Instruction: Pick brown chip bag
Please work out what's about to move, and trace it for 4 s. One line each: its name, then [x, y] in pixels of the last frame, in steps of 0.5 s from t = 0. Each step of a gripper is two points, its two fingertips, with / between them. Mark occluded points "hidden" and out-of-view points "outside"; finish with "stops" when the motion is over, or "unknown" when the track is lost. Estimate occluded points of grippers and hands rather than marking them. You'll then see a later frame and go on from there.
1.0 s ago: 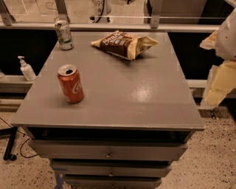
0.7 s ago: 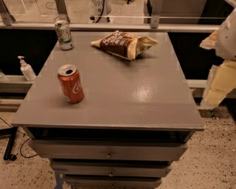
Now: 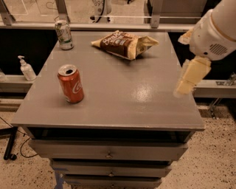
brown chip bag: [124, 45] [124, 45] [124, 45] [124, 45] [124, 45] [125, 45] [125, 45] [123, 46] [118, 50]
robot gripper with yellow fingers: [178, 95]/[179, 40] [155, 80]/[160, 32] [135, 69]/[140, 24] [125, 63]/[134, 21] [121, 59]/[130, 23] [120, 56]/[127, 29] [120, 53]/[125, 37] [120, 51]/[123, 43] [118, 46]/[121, 40]

